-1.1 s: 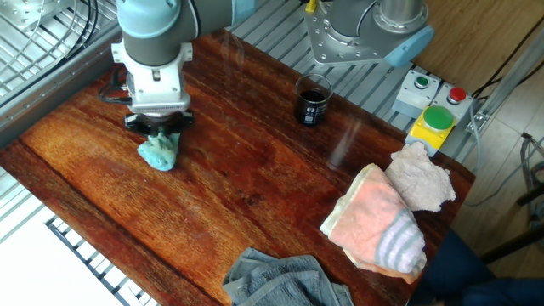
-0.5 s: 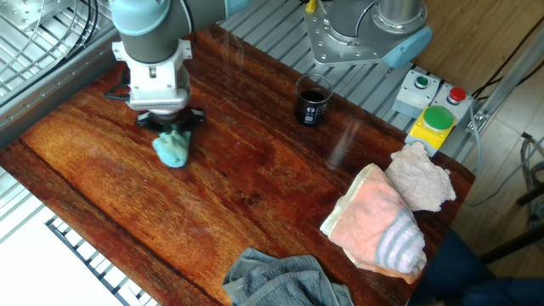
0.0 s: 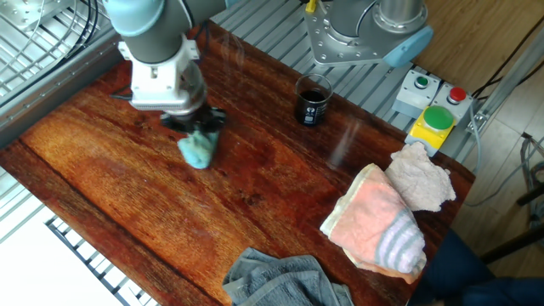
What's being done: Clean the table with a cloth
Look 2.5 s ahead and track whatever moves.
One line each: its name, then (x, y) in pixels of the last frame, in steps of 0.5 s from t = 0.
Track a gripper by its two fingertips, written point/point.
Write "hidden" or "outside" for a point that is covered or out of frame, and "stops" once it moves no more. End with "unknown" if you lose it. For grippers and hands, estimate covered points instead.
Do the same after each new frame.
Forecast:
teal cloth: (201, 141) (241, 150) (267, 162) (270, 176) stops
gripper: (201, 137)/(201, 137) (237, 147)/(236, 147) (273, 161)/(268, 159) (283, 168)/(255, 162) (228, 149)/(228, 149) (210, 138)/(209, 138)

